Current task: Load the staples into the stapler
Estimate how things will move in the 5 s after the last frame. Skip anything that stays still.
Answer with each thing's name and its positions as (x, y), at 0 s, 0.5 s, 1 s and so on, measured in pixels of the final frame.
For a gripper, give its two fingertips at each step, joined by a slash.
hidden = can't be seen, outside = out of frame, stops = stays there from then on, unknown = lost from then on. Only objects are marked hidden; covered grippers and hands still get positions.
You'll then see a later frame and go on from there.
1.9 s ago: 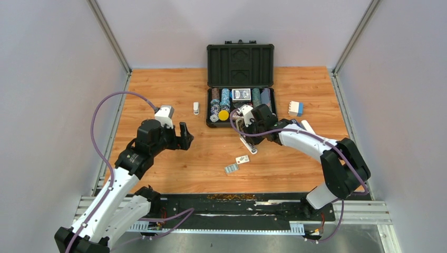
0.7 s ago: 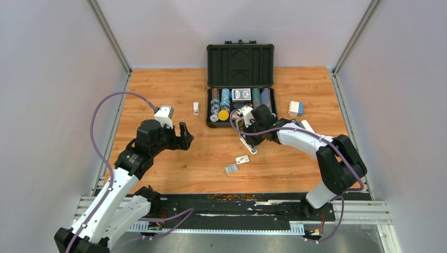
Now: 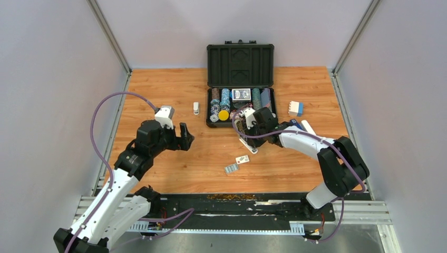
robot's left gripper: (175, 134)/(193, 137) (176, 135)/(194, 137) (187, 137)/(204, 136) (205, 128)/(219, 124) (221, 121)/(232, 118) (229, 126)/(235, 125) (235, 128)/(241, 128) (242, 139)/(249, 140) (236, 143)/(248, 144) (219, 139)/(238, 142) (189, 135)/(210, 138)
robot's right gripper: (249, 143)/(250, 142) (249, 145)/(256, 140) (249, 149)/(255, 145) (248, 150)/(251, 149) (245, 151)/(247, 149) (244, 151)/(246, 149) (244, 151)/(246, 149) (245, 151)/(247, 150) (245, 152)/(248, 149) (244, 153)/(254, 147) (246, 146)/(255, 141)

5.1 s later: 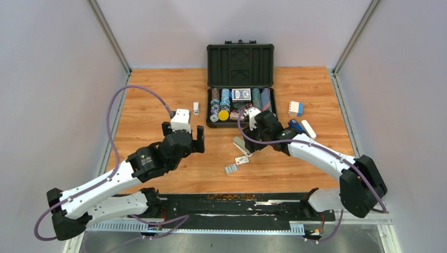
grey and white stapler: (242, 146) (243, 147) (243, 147) (240, 145) (228, 143) (216, 149) hidden hidden hidden hidden hidden
robot's left gripper: (182, 133)/(203, 136) (163, 127)/(187, 130) (165, 128)/(188, 131) (165, 128)/(189, 131) (165, 128)/(188, 131) (161, 130)/(185, 131) (176, 137)/(198, 136) (198, 150)/(218, 149) (207, 152)/(221, 149) (197, 143)/(204, 141) (176, 111)/(182, 110)
robot's right gripper: (246, 147)/(255, 141) (246, 151)/(251, 147) (247, 153)/(252, 149) (246, 151)/(251, 147) (229, 149)/(234, 146) (212, 153)/(220, 149) (228, 144)/(247, 138) (272, 136)/(297, 136) (282, 138)/(307, 140) stops

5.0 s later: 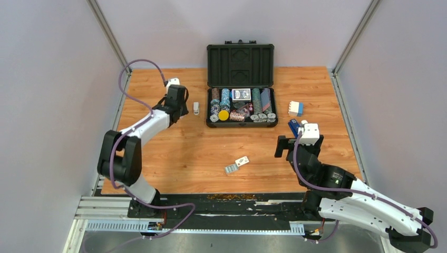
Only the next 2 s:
robot's left gripper: (177, 110)/(183, 109) (183, 108)/(188, 108) (170, 98)/(188, 99) (136, 97)/(160, 97) (126, 124)/(151, 122)
robot's right gripper: (279, 140)/(304, 140) (278, 140)/(302, 139) (281, 138)/(306, 136) (309, 132)/(335, 136) (328, 136)/(352, 143)

